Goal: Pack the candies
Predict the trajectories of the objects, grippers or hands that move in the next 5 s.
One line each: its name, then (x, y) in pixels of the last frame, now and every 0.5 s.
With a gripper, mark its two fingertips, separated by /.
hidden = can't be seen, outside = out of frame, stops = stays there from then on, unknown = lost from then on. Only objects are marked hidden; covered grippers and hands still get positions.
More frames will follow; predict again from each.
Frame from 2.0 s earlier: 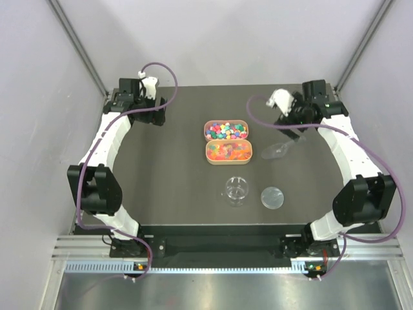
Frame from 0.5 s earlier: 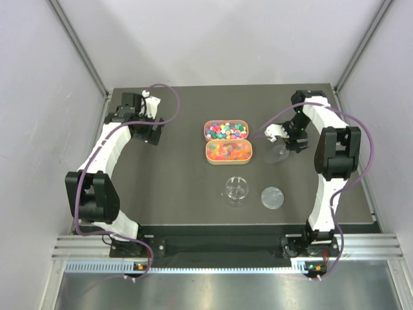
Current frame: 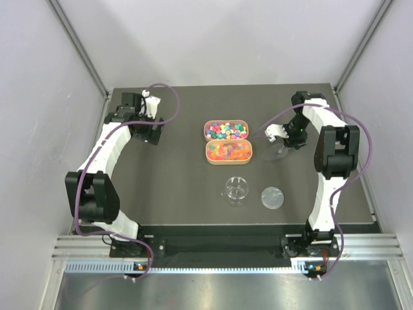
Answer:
clear plastic scoop: (281, 149) (280, 146) (276, 124) (254, 102) (253, 107) (250, 108) (250, 108) (239, 105) stops
robot's left gripper: (138, 134)/(157, 141) (139, 133)/(158, 140) (176, 107)/(192, 117) (212, 94)/(221, 93) (224, 99)/(232, 99) (229, 103)/(237, 104) (236, 107)/(236, 107) (222, 105)/(222, 105) (219, 105)/(219, 105) (222, 108)/(222, 108) (222, 108)/(222, 108)
robot's right gripper: (297, 149)/(292, 140) (297, 149)/(295, 144) (299, 123)/(298, 118) (275, 110)/(275, 104) (274, 115)/(275, 110) (269, 114)/(269, 109) (274, 114)/(274, 108) (268, 116)/(273, 100) (261, 105)/(268, 86) (260, 110)/(265, 93) (260, 106)/(263, 93)

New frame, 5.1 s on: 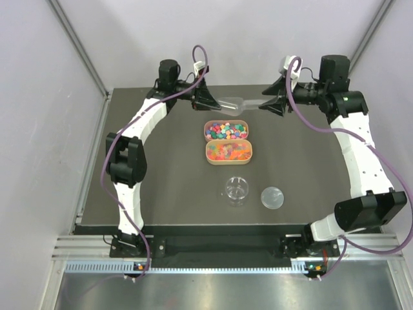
robot's left gripper: (222, 108)/(222, 108) (222, 107)/(222, 107) (223, 107)/(223, 107) (227, 111)/(227, 107) (204, 96)/(203, 92) (214, 103)/(214, 102) (197, 30)/(203, 35) (211, 98)/(211, 98) (223, 109)/(223, 109) stops
robot's right gripper: (259, 105)/(262, 93) (257, 107)/(259, 99) (255, 105)/(256, 100) (255, 106)/(256, 101) (261, 103)/(262, 97) (258, 104)/(260, 99) (257, 101)/(259, 97) (253, 105)/(254, 100) (252, 106)/(253, 101) (244, 100)/(245, 94) (243, 101)/(244, 95)

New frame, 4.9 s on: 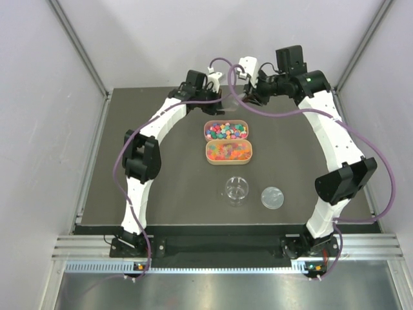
clear plastic scoop: (235, 101) (247, 112) (254, 120) (250, 122) (245, 124) (242, 125) (239, 126) (238, 127) (235, 128) stops
robot's left gripper: (224, 113)/(224, 113) (187, 99)/(193, 101) (195, 119)/(200, 120) (197, 129)/(202, 129) (199, 130)/(203, 130) (200, 131)/(204, 132) (201, 132)/(204, 132) (201, 132)/(204, 132) (200, 132)/(204, 132) (198, 129)/(202, 130) (191, 124)/(196, 125)
robot's right gripper: (242, 100)/(243, 94) (260, 110)/(261, 105) (255, 118)/(256, 114) (252, 121)/(252, 116) (251, 122)/(251, 117) (251, 124)/(250, 120) (249, 128)/(248, 124) (246, 131)/(246, 127) (245, 133)/(245, 130) stops

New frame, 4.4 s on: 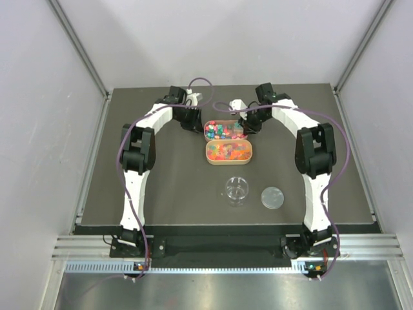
clear plastic scoop: (235, 129) (236, 130) (236, 131) (237, 132) (237, 132) (237, 131) (236, 126) (236, 119) (236, 112) stops
teal star candy: (217, 131) (217, 132) (217, 133) (217, 134) (217, 134) (217, 134) (218, 129) (219, 122) (219, 116) stops
robot's left gripper: (199, 131)/(203, 132) (193, 125)/(197, 125) (187, 124)/(191, 126) (188, 129)/(193, 131) (185, 131)/(189, 133) (184, 128)/(188, 131) (185, 125)/(189, 128) (184, 125)/(188, 129) (183, 120)/(187, 124) (198, 118)/(199, 119) (206, 124)/(207, 125)
robot's right gripper: (243, 134)/(244, 130) (244, 135)/(245, 131) (246, 138)/(246, 134) (245, 131)/(245, 127) (244, 131)/(244, 127) (244, 130)/(244, 126) (249, 129)/(249, 125) (251, 127)/(251, 123) (255, 112)/(255, 107) (257, 108)/(256, 104) (256, 108)/(256, 103)

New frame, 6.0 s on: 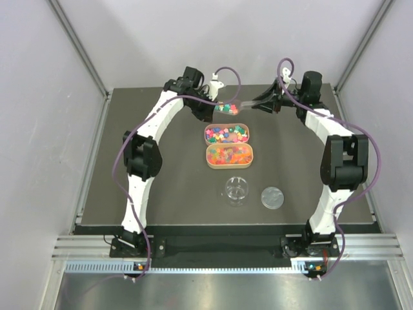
clear plastic scoop: (235, 107) (233, 108) (232, 110) (231, 111) (230, 112) (230, 105) (231, 91) (235, 62) (240, 34) (242, 21) (251, 37)
teal star candy: (217, 108) (214, 111) (211, 115) (210, 117) (208, 117) (207, 111) (208, 102) (211, 97) (214, 91) (222, 85) (225, 86)
robot's left gripper: (210, 121)/(212, 122) (198, 112)/(202, 115) (199, 113)/(201, 115) (204, 117)/(206, 119) (212, 115)/(214, 116) (202, 100)/(204, 102) (182, 87)/(185, 89) (189, 95)/(192, 96) (189, 101)/(192, 102) (187, 106)/(190, 107) (187, 106)/(190, 107)
robot's right gripper: (251, 106)/(252, 102) (251, 102)/(251, 98) (250, 103)/(250, 100) (249, 101)/(248, 98) (247, 104)/(247, 101) (247, 105)/(246, 102) (251, 79)/(250, 75) (252, 42)/(254, 38) (256, 43)/(259, 40) (254, 24)/(259, 19) (263, 39)/(267, 35)

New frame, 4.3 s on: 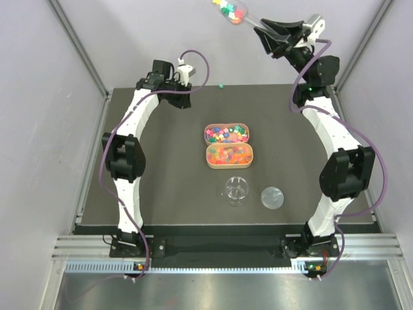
clear plastic scoop: (239, 15) (248, 30) (256, 57) (255, 108) (252, 151) (252, 168) (253, 174) (253, 172) (265, 142) (280, 112) (284, 106)
robot's left gripper: (187, 104)/(190, 106) (187, 106)/(190, 107) (184, 109)/(187, 111) (166, 110)/(169, 112) (161, 116)/(165, 118) (162, 116)/(165, 118) (162, 117)/(165, 119) (178, 132)/(180, 135) (202, 139)/(206, 147) (222, 166)/(225, 174) (227, 180)/(230, 185)
robot's right gripper: (256, 26)/(260, 21) (256, 28)/(260, 24) (276, 59)/(280, 55) (277, 116)/(279, 111) (273, 153)/(274, 147) (273, 169)/(274, 164) (272, 180)/(272, 176) (272, 179)/(273, 174) (288, 141)/(291, 136) (301, 119)/(305, 114) (305, 113)/(309, 108)

